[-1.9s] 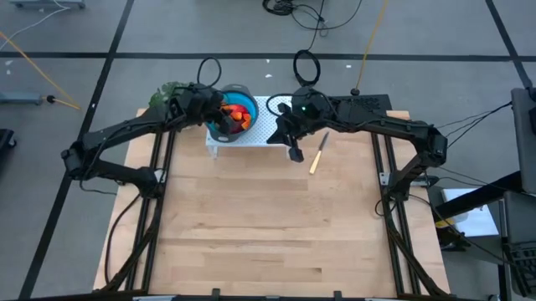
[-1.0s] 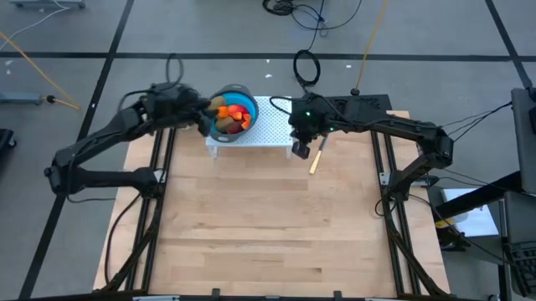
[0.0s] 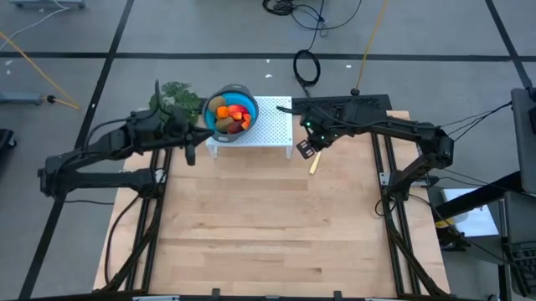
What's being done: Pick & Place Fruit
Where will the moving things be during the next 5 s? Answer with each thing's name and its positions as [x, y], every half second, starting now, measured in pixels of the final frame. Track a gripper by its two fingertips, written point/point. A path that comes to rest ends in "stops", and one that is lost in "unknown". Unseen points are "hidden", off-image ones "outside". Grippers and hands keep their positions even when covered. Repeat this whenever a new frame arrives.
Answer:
knife with pale yellow handle: [319, 153] [319, 153] [319, 153] [319, 153] [319, 153] [320, 153] [321, 153] [318, 148] [309, 134] [301, 120] [293, 116]
robot's left gripper: [214, 131]/[214, 131] [205, 144]/[205, 144] [200, 157]/[200, 158] [200, 162]/[200, 163] stops
robot's right gripper: [313, 145]/[314, 144] [316, 153]/[320, 151] [316, 153]/[326, 153] [313, 156]/[325, 159] [314, 158]/[324, 160] [313, 162]/[323, 163] [319, 163]/[324, 163] [322, 161]/[324, 161] [314, 142]/[315, 142] [296, 122]/[297, 122] [293, 124]/[293, 122]

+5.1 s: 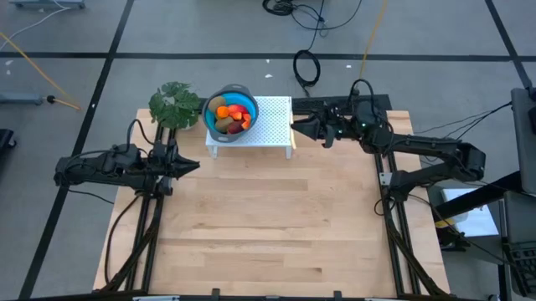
knife with pale yellow handle: [291, 116] [290, 108] [283, 107] [273, 115] [274, 119] stops
robot's right gripper: [291, 124]/[291, 123] [287, 120]/[288, 120] [282, 117]/[283, 117] [272, 121]/[274, 122] [273, 127]/[275, 127] stops

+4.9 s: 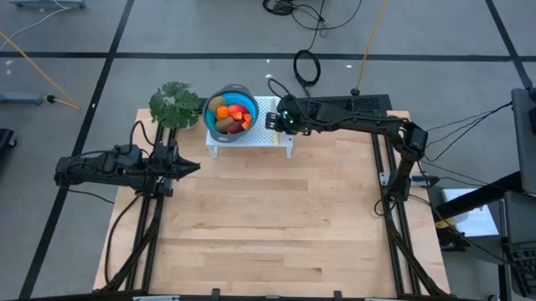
robot's right gripper: [275, 127]/[279, 128] [278, 134]/[279, 134] [279, 139]/[279, 139] [279, 141]/[279, 141] stops

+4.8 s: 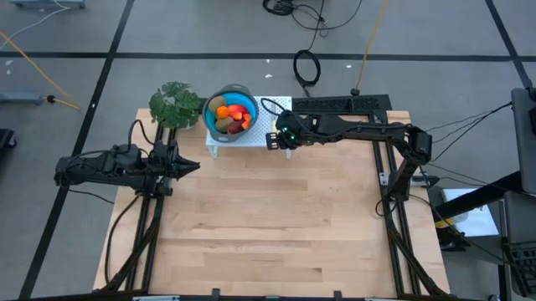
robot's left gripper: [200, 165]/[200, 166] [200, 165]/[200, 166] [200, 166]/[200, 167] [200, 167]/[200, 168] [201, 166]/[201, 167] [201, 168]/[201, 169] [200, 163]/[200, 164] [209, 163]/[209, 164] [207, 173]/[207, 174] stops
robot's right gripper: [278, 144]/[278, 144] [286, 144]/[286, 144] [298, 130]/[298, 130] [317, 136]/[317, 136] [327, 146]/[327, 146] [339, 152]/[339, 152] [335, 160]/[335, 160] [339, 158]/[339, 158] stops

